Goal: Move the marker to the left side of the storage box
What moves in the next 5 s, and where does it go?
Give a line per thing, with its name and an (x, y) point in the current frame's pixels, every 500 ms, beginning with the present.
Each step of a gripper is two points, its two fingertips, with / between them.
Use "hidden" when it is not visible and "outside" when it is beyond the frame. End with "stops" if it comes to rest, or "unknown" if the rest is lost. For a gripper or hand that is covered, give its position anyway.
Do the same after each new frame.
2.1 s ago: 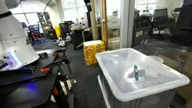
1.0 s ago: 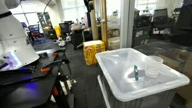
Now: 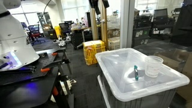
gripper: (108, 8)/(100, 14) (117, 10)/(104, 18) (129, 16)/(111, 24) (128, 31)/(110, 36) (128, 35)/(111, 39) (125, 40)/(109, 42) (126, 48)/(110, 49) (130, 54)/(114, 55) (136, 59)/(119, 59) (141, 60)/(125, 59) (142, 65)/(126, 63)

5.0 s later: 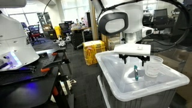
green-capped marker: (136, 73) (136, 73) (136, 73) (136, 73) (136, 73) (136, 73) (136, 73) (138, 72) (138, 70) (135, 64) (129, 56)
gripper: (142, 65)/(126, 63) (142, 70)/(127, 67) (143, 73)/(128, 70) (142, 74)/(127, 71) (142, 74)/(128, 72) (142, 76)/(129, 73) (140, 77)/(133, 75) (138, 76)/(136, 76) (139, 75)/(136, 74) (136, 69)/(133, 69) (130, 60)/(128, 60)

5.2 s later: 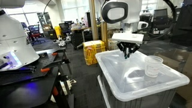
green-capped marker: (127, 53) (122, 50) (118, 48) (116, 47) (114, 46) (114, 46) (116, 47) (117, 49) (117, 51) (118, 53) (118, 53)
gripper: (129, 57)/(126, 57) (123, 54)/(121, 54) (119, 52)/(117, 51) (116, 49)/(114, 48) (113, 48)/(112, 48) (113, 48)/(112, 47) (115, 49)/(114, 48) (117, 50)/(116, 50) (116, 51)/(115, 50) (117, 52)/(114, 49) (118, 51)/(113, 47)

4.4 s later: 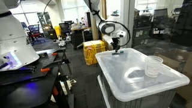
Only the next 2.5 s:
gripper: (116, 52)/(114, 50) (118, 52)/(113, 47) (117, 51)/(113, 47) (115, 47)/(111, 44) (114, 44)/(110, 41) (113, 43)/(109, 40)

